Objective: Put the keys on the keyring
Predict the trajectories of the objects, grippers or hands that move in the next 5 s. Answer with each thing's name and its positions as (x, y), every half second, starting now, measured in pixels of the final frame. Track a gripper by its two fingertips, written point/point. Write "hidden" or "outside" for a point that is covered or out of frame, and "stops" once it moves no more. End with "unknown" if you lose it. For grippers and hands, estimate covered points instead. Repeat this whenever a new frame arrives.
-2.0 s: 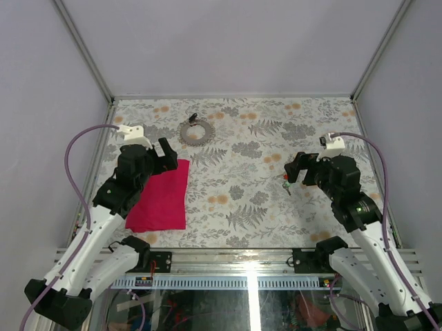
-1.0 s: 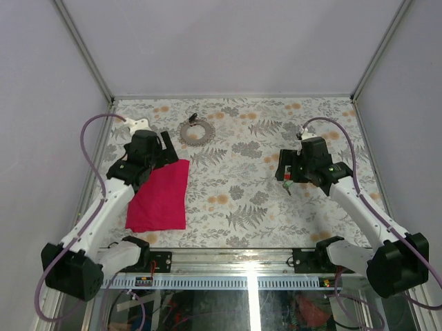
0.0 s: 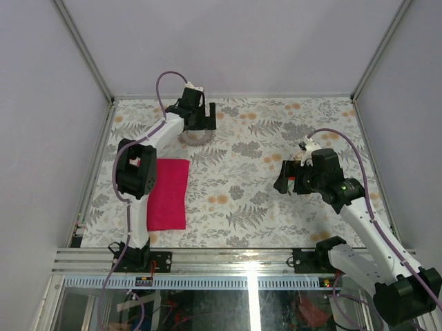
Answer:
large metal keyring disc with tagged keys: (196, 132) (196, 132) (196, 132) (196, 132) (199, 137) (209, 155) (218, 179) (225, 204) stops
robot's left gripper: (189, 127)/(210, 125) (193, 127)/(212, 125) (196, 127)/(214, 125) (197, 132)/(215, 129) (203, 139)/(221, 138) (215, 159)/(233, 161) (224, 185)/(241, 190) (229, 208)/(246, 218) (216, 183)/(236, 189) (194, 187)/(213, 186) (200, 199)/(212, 199)
robot's right gripper: (275, 186)/(296, 185) (273, 187)/(294, 185) (273, 187)/(293, 185) (273, 187)/(293, 186) (273, 187)/(293, 185) (277, 182)/(298, 180) (281, 178)/(303, 177) (279, 179)/(301, 180) (273, 182)/(293, 184) (254, 192)/(269, 191) (241, 196)/(251, 194)

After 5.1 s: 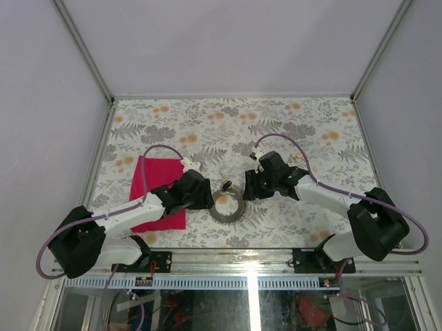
large metal keyring disc with tagged keys: (227, 205) (228, 205) (235, 213) (242, 222) (240, 222) (240, 222) (240, 222) (240, 222) (240, 218) (237, 208) (233, 205)
robot's left gripper: (202, 202)/(213, 201) (204, 205)/(213, 204) (219, 206)/(220, 206) (223, 207)/(225, 208) (214, 207)/(219, 208) (208, 204)/(215, 205) (206, 204)/(213, 205) (204, 205)/(211, 206) (202, 197)/(209, 197) (195, 177)/(211, 180) (212, 179)/(219, 187)
robot's right gripper: (244, 198)/(253, 196) (248, 199)/(257, 197) (251, 195)/(260, 193) (254, 198)/(263, 196) (239, 200)/(249, 197) (232, 196)/(240, 194) (234, 201)/(240, 200) (237, 202)/(239, 201) (239, 197)/(239, 197) (236, 193)/(236, 193) (234, 200)/(234, 200)

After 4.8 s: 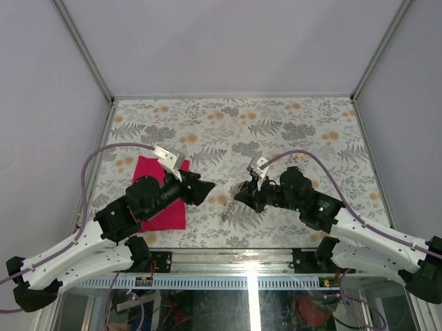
large metal keyring disc with tagged keys: (233, 201) (231, 210) (229, 218) (229, 215) (230, 212) (233, 208) (233, 207) (233, 207) (233, 205) (234, 198) (235, 190)
robot's left gripper: (203, 176)/(215, 183) (222, 186)/(226, 194) (224, 194)/(226, 199) (221, 195)/(223, 202) (225, 196)/(226, 203) (223, 198)/(225, 206) (225, 196)/(228, 210) (226, 195)/(229, 209) (226, 193)/(229, 210) (222, 183)/(230, 202) (225, 178)/(236, 196)
robot's right gripper: (235, 197)/(235, 197) (232, 209)/(232, 209) (230, 210)/(230, 210) (231, 202)/(231, 202) (232, 202)/(232, 202) (236, 195)/(236, 195) (236, 194)/(236, 194) (235, 194)/(235, 194) (235, 193)/(235, 193) (238, 181)/(238, 181) (238, 176)/(238, 176)

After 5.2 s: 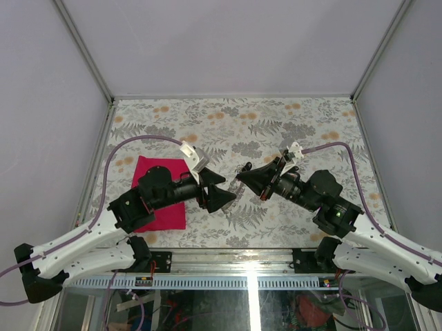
large metal keyring disc with tagged keys: (235, 189) (236, 188) (229, 200) (212, 231) (211, 236) (211, 236) (211, 236) (211, 236) (211, 235) (211, 234) (216, 228)
robot's left gripper: (227, 181)/(237, 195) (232, 188)/(234, 191) (231, 189)/(233, 192) (230, 193)/(231, 193) (215, 186)/(222, 190) (199, 196)/(209, 196) (199, 206)/(207, 205) (200, 208)/(207, 207) (201, 208)/(208, 208) (201, 208)/(207, 208) (204, 195)/(211, 196)
robot's right gripper: (238, 174)/(238, 174) (239, 171)/(239, 171) (243, 176)/(245, 173) (251, 186)/(257, 176) (246, 198)/(255, 186) (240, 210)/(248, 204) (230, 214)/(237, 213) (223, 219)/(231, 218) (222, 221)/(230, 219) (225, 217)/(225, 217) (223, 208)/(223, 208)

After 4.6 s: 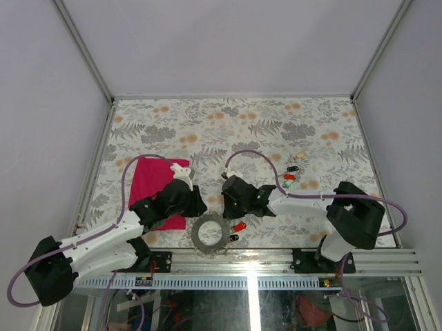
large metal keyring disc with tagged keys: (211, 233) (218, 226) (232, 216) (233, 213) (229, 211) (226, 210) (229, 214) (232, 215) (232, 215) (227, 222) (226, 225)
robot's left gripper: (201, 207)/(207, 207) (205, 191)/(212, 193) (210, 179)/(218, 185) (219, 178)/(226, 188) (228, 189)/(229, 197) (229, 188)/(230, 197) (233, 190)/(233, 197) (233, 195)/(233, 195) (231, 196)/(231, 196) (230, 205)/(230, 206) (226, 209)/(226, 210)
robot's right gripper: (225, 216)/(225, 216) (224, 205)/(224, 205) (232, 195)/(232, 195) (232, 197)/(232, 197) (232, 193)/(232, 193) (232, 191)/(232, 191) (231, 192)/(231, 192) (231, 193)/(231, 191) (248, 192)/(254, 176) (241, 211)/(243, 199) (232, 214)/(233, 206)

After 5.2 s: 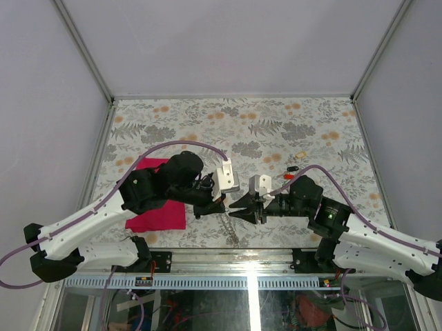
robot's left gripper: (226, 211)/(226, 211) (226, 213)/(226, 213) (217, 204)/(218, 210) (216, 202)/(216, 208) (218, 200)/(219, 206) (225, 198)/(225, 206) (229, 201)/(229, 207) (229, 204)/(229, 205) (228, 208)/(228, 208) (226, 210)/(226, 210) (226, 212)/(226, 212)
robot's right gripper: (229, 214)/(229, 207) (226, 211)/(226, 211) (223, 212)/(223, 212) (225, 205)/(225, 205) (227, 204)/(227, 204) (228, 203)/(228, 203) (229, 202)/(229, 202) (230, 203)/(230, 202) (233, 208)/(234, 200) (228, 215)/(228, 207) (226, 213)/(226, 209)

